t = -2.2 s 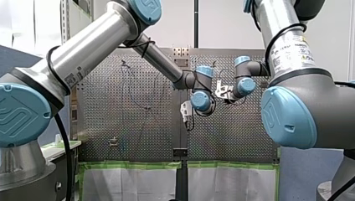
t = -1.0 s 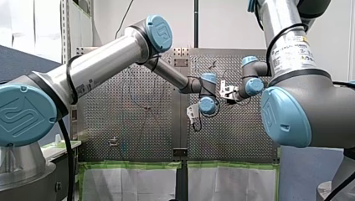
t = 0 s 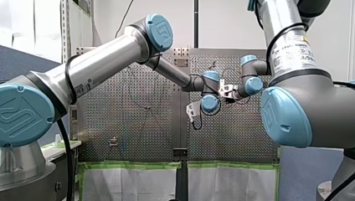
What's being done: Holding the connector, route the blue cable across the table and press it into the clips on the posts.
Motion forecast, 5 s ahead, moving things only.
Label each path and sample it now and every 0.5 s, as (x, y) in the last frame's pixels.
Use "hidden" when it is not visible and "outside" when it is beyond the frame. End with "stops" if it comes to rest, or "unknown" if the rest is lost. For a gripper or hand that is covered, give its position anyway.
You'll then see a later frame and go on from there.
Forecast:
robot's left gripper: (210, 106) (208, 92) (207, 79) (205, 74) (203, 69) (198, 71) (202, 73) (204, 75) (206, 74) (215, 61) (203, 48)
robot's right gripper: (226, 99) (224, 84) (225, 73) (225, 61) (226, 59) stops

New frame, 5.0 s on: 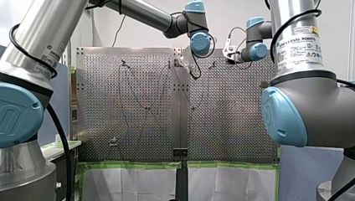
robot's left gripper: (203, 48) (194, 59) (183, 89) (172, 102) (174, 110) (167, 117) stops

